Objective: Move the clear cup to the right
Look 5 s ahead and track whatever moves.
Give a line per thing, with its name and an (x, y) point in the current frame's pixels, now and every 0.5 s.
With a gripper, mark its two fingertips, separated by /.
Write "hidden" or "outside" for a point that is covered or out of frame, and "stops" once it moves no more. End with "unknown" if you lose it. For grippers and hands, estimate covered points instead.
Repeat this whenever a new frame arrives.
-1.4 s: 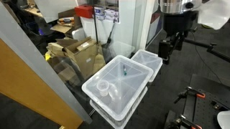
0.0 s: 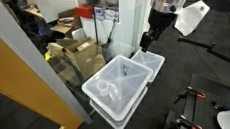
gripper: (154, 40)/(143, 50) (140, 42)/(130, 51) (131, 48)/(122, 57) (124, 57)/(116, 66) (117, 64)/(110, 72) (114, 66)/(107, 74) (112, 68)/(105, 76) (110, 71)/(104, 78) (110, 74)/(103, 81) (111, 76)/(104, 83) (111, 78)/(104, 84)

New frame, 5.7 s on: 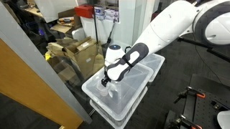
clear plastic cup: (103, 88) (103, 88) (102, 87) (99, 80) (103, 66) (108, 61) (112, 62) (114, 63) (114, 66) (114, 69) (114, 70)
gripper: (110, 81)/(105, 86) (107, 83)/(106, 84) (105, 82)/(105, 83) (103, 75)/(102, 75) (107, 62)/(106, 62) (113, 58)/(113, 58) (118, 59)/(118, 59) (119, 60)/(118, 61) (119, 64)/(118, 64) (118, 67)/(118, 67) (118, 67)/(118, 68)

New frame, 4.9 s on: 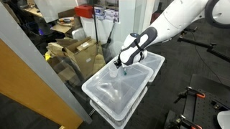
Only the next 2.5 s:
gripper: (118, 67)/(118, 68) (119, 68)/(118, 68) (120, 66)/(115, 68) (119, 63)/(111, 65) (117, 57)/(108, 59) (121, 50)/(112, 54)

